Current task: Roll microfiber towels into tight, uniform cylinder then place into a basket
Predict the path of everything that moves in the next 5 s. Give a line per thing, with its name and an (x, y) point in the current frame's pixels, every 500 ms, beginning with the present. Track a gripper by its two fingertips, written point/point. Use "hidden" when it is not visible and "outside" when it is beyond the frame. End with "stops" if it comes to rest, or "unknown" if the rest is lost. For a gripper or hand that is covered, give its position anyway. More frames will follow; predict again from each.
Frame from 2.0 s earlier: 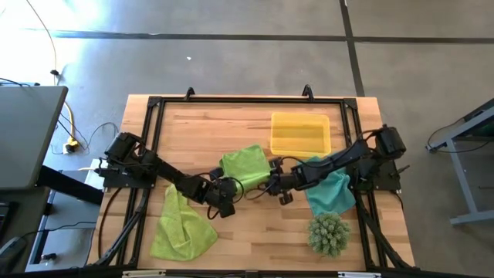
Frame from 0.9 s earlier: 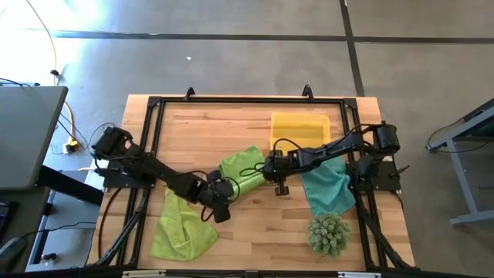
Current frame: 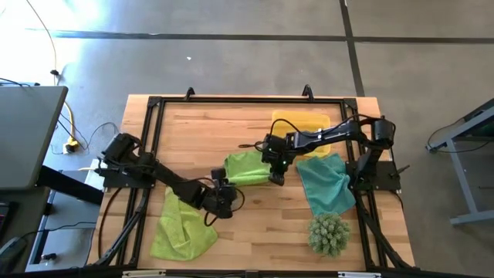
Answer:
green microfiber towel: (248, 168) (248, 167) (248, 167) (252, 177) (252, 181) (252, 181) (252, 181) (251, 181) (250, 182) (251, 182) (252, 179)
robot's left gripper: (236, 185)/(237, 192) (239, 179)/(240, 186) (234, 184)/(235, 187) (233, 196)/(234, 196) (234, 202)/(234, 202) (235, 201)/(235, 201) (236, 202)/(236, 202) (236, 203)/(236, 203) (235, 202)/(235, 203) (237, 202)/(237, 207) (239, 194)/(239, 200)
robot's right gripper: (269, 179)/(269, 179) (269, 177)/(269, 177) (269, 178)/(269, 176) (275, 191)/(272, 186) (270, 193)/(268, 189) (272, 196)/(270, 192) (270, 197)/(267, 189) (269, 193)/(267, 184) (269, 188)/(269, 187) stops

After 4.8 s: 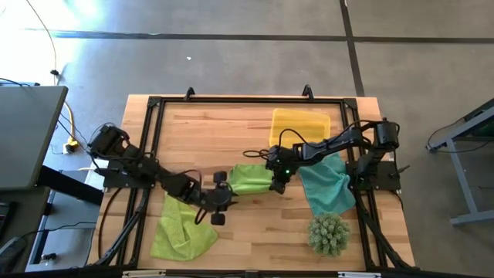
robot's left gripper: (239, 196)/(238, 201) (238, 195)/(238, 204) (237, 185)/(238, 194) (238, 179)/(238, 187) (238, 178)/(238, 186) (237, 195)/(238, 198) (237, 198)/(238, 199) (237, 198)/(238, 199) (238, 198)/(239, 199) (236, 198)/(237, 202) (237, 198)/(236, 203)
robot's right gripper: (269, 189)/(270, 188) (269, 188)/(269, 188) (269, 188)/(269, 188) (269, 188)/(269, 188) (269, 188)/(269, 188) (270, 188)/(268, 183) (272, 198)/(269, 192) (272, 199)/(270, 193) (275, 197)/(273, 189) stops

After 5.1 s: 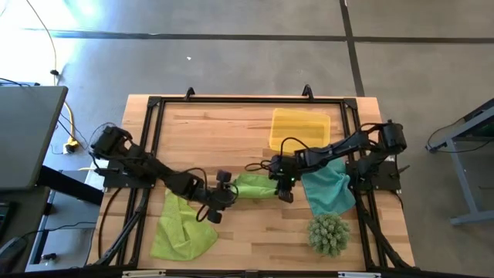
robot's left gripper: (237, 194)/(236, 200) (239, 186)/(239, 194) (236, 195)/(236, 196) (236, 193)/(236, 194) (237, 195)/(238, 196) (237, 197)/(238, 198) (230, 185)/(230, 189) (240, 184)/(240, 190) (243, 190)/(241, 199) (240, 191)/(241, 197) (239, 191)/(241, 195)
robot's right gripper: (275, 194)/(275, 193) (274, 190)/(274, 190) (273, 190)/(272, 184) (272, 198)/(269, 192) (271, 196)/(269, 189) (272, 191)/(271, 185) (272, 191)/(272, 191) (272, 193)/(272, 193) (272, 193)/(272, 192) (272, 193)/(271, 189) (270, 193)/(267, 187)

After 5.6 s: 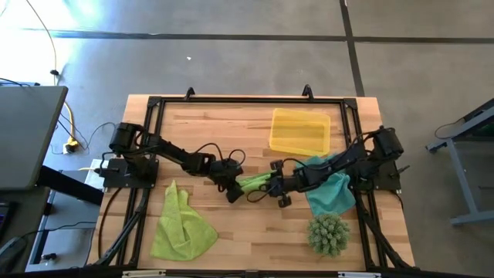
green microfiber towel: (253, 184) (254, 187) (255, 189) (255, 189) (255, 189) (254, 189) (253, 188) (252, 188) (255, 185) (262, 178) (285, 141)
robot's right gripper: (269, 186)/(268, 181) (270, 189)/(270, 188) (273, 192)/(273, 191) (272, 192)/(272, 190) (270, 186)/(268, 181) (262, 195)/(260, 190) (260, 195)/(257, 186) (259, 192)/(257, 184) (261, 189)/(261, 188) (267, 177)/(267, 177) (289, 141)/(289, 140)

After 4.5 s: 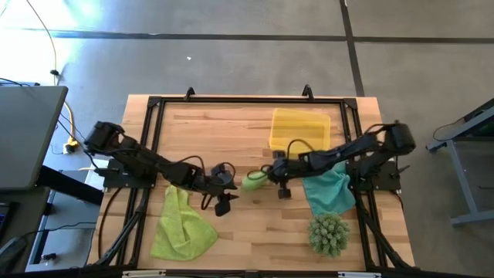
green microfiber towel: (262, 178) (285, 141) (290, 137) (291, 142) stops
teal microfiber towel: (326, 185) (326, 185) (326, 185) (326, 185) (326, 185) (326, 185) (325, 185) (321, 187) (317, 190) (314, 191) (306, 193)
robot's right gripper: (267, 177)/(267, 177) (289, 141)/(289, 140) (291, 141)/(291, 141) (292, 146)/(293, 144) (295, 146)/(296, 138) (306, 173)/(309, 168) (305, 181)/(309, 176) (273, 199)/(274, 193) (294, 186)/(296, 181) (301, 191)/(304, 186) (278, 194)/(278, 189)

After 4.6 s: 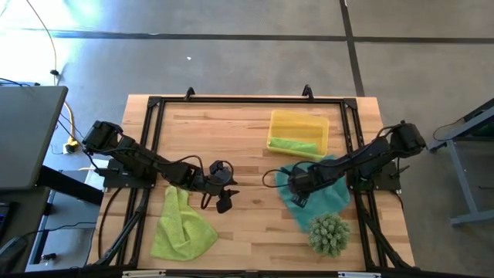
teal microfiber towel: (313, 191) (304, 194) (294, 197) (271, 197) (257, 196) stops
robot's left gripper: (237, 184)/(239, 192) (237, 184)/(239, 192) (237, 184)/(239, 192) (238, 184)/(239, 192) (235, 199)/(235, 207) (238, 201)/(239, 209) (235, 186)/(236, 193) (237, 189)/(238, 196) (235, 206)/(236, 212) (233, 212)/(233, 219) (232, 211)/(231, 218)
robot's right gripper: (297, 192)/(300, 188) (277, 196)/(277, 191) (298, 196)/(299, 192) (267, 198)/(267, 194) (263, 193)/(263, 188) (283, 201)/(283, 197) (279, 217)/(278, 212) (275, 213)/(274, 208) (280, 184)/(281, 180) (282, 179)/(283, 175) (281, 187)/(281, 183)

